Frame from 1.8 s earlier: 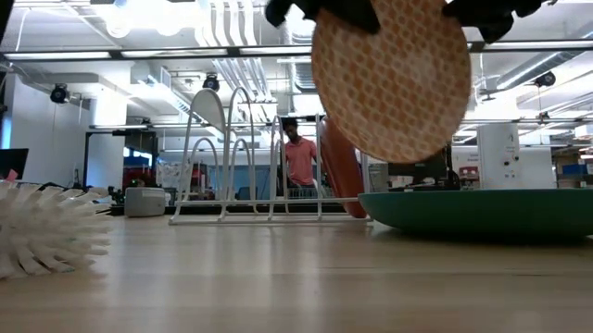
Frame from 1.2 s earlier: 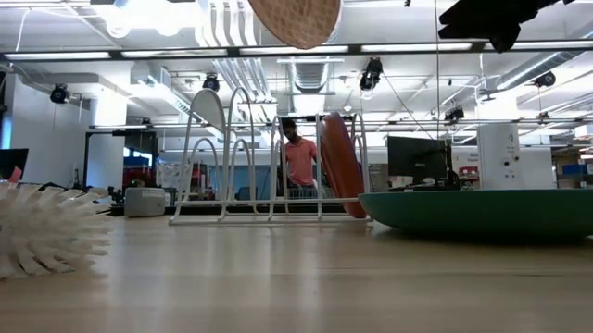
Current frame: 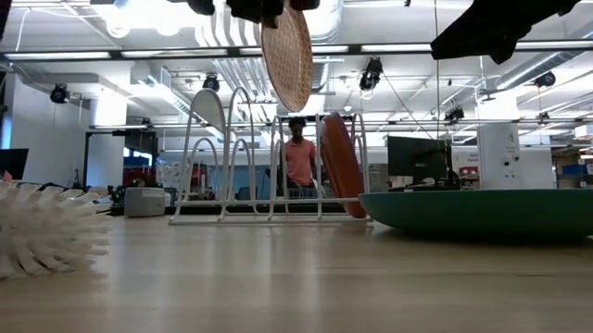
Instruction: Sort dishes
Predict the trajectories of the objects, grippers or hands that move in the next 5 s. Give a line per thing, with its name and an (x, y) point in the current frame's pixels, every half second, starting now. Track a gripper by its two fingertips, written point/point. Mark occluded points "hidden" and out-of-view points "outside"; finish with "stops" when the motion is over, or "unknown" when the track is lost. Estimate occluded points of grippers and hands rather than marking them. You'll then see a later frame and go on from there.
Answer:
orange patterned plate: (286, 52) (296, 73) (299, 91) (303, 130) (303, 147) (304, 157) (304, 159) (305, 161) (305, 163) (307, 164) (310, 164)
robot's left gripper: (271, 24)/(274, 24) (281, 46)/(283, 46) (286, 64)/(288, 64) (291, 90)/(294, 91) (294, 120)/(297, 120) (295, 129)/(298, 129) (295, 130)/(298, 131) (296, 133)/(299, 133) (296, 133)/(300, 134) (293, 136)/(306, 138) (291, 139)/(312, 142)

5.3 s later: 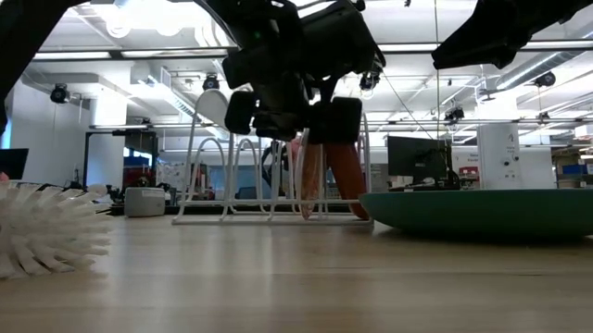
robot's left gripper: (293, 139)/(314, 141) (301, 141)/(322, 143) (301, 148)/(323, 151) (303, 156)/(324, 158) (301, 157)/(322, 159) (298, 153)/(320, 155) (282, 134)/(303, 138) (276, 92)/(297, 96) outside outside outside
robot's right gripper: (433, 57)/(435, 65) (433, 57)/(435, 65) (433, 58)/(435, 66) (433, 58)/(435, 66) (433, 58)/(435, 66) (433, 58)/(435, 66) (433, 58)/(435, 66) (433, 58)/(435, 66) (434, 55)/(436, 67) (430, 41)/(428, 50) (425, 31)/(424, 42)

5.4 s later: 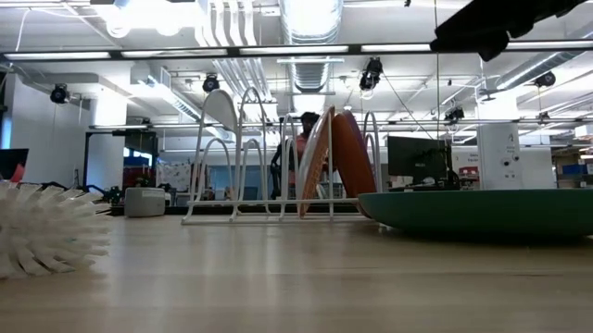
floral plate: hidden hidden hidden hidden hidden hidden hidden hidden hidden (490, 191) (503, 189)
robot's left gripper: outside (324, 10)/outside (389, 109)/(403, 102) (381, 140)/(395, 135) (374, 160)/(388, 156) (399, 189)/(417, 188) (399, 196)/(416, 195) (396, 198)/(413, 197) (397, 195)/(414, 194) (401, 165)/(418, 161) (390, 157)/(408, 153)
robot's right gripper: (435, 35)/(430, 47) (462, 97)/(465, 108) (481, 136)/(489, 145) (508, 172)/(518, 180) (522, 194)/(534, 199) (521, 199)/(532, 205) (508, 213)/(519, 224) (503, 212)/(506, 215) (498, 194)/(499, 195) (497, 184)/(498, 184) (507, 180)/(507, 181)

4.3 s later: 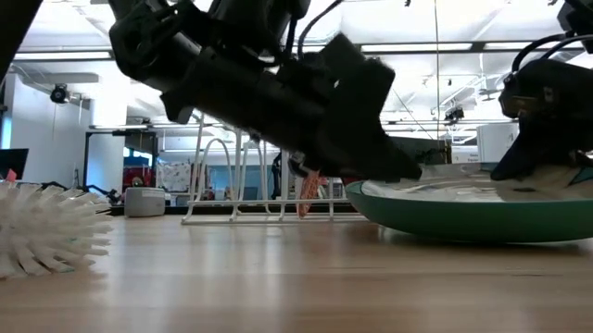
floral plate: (484, 191) (500, 191) (509, 186) (515, 179) (512, 170) (505, 158) (495, 144) (476, 121) (457, 102) (450, 89) (399, 52)
large green plate: (484, 211) (499, 214) (508, 212) (517, 213) stops
robot's left gripper: (400, 177)/(417, 173) (399, 155)/(416, 150) (385, 164)/(403, 161) (379, 174)/(397, 170) (382, 177)/(398, 171) (383, 166)/(399, 159) (393, 141)/(409, 128) (403, 118)/(419, 100) (412, 85)/(427, 65) (414, 74)/(418, 69) (353, 21)/(358, 17)
robot's right gripper: (497, 185)/(498, 186) (510, 184)/(510, 185) (513, 182)/(512, 183) (507, 147)/(506, 148) (500, 139)/(499, 140) (489, 122)/(489, 122) (479, 90)/(479, 90) (463, 52)/(463, 52) (454, 32)/(454, 32) (451, 31)/(450, 32) (458, 8)/(455, 22)

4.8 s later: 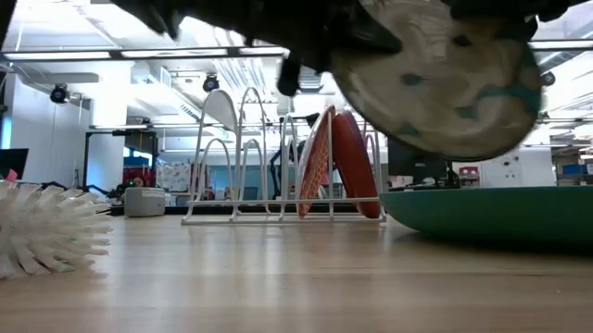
floral plate: (435, 65) (345, 33) (274, 6) (259, 10) (260, 26) (266, 41) (271, 58) (274, 73) (278, 85) (280, 97) (283, 114)
robot's left gripper: (393, 46)/(397, 41) outside outside outside (245, 8)/(249, 8) (251, 23)/(255, 23) (256, 38)/(261, 38) (261, 52)/(265, 53) (264, 64)/(268, 64) (267, 74)/(272, 75) (271, 93)/(275, 93)
robot's right gripper: (453, 14)/(450, 21) (460, 11)/(457, 28) (457, 18)/(455, 33) (460, 33)/(458, 46) (459, 36)/(458, 48) (459, 36)/(458, 48) (459, 36)/(458, 48) (459, 38)/(458, 49) (460, 43)/(459, 54) stops

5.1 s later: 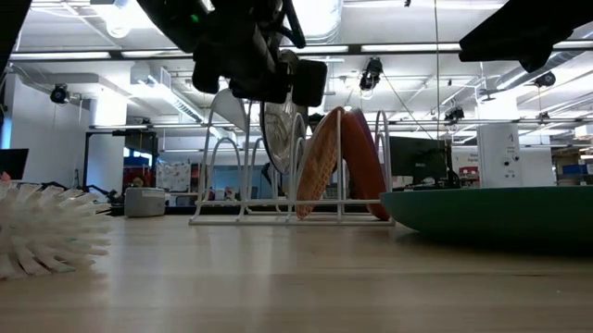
floral plate: (284, 117) (282, 128) (281, 137) (281, 140) (275, 148) (275, 153) (275, 158) (276, 162) stops
robot's left gripper: (271, 96)/(275, 97) (265, 107)/(269, 107) (265, 116)/(270, 116) (265, 117)/(270, 117) (259, 126)/(264, 126) (259, 129)/(263, 129) (261, 133)/(266, 134) (262, 135)/(268, 135) (261, 134)/(271, 135) (258, 132)/(277, 133) (257, 130)/(282, 131)

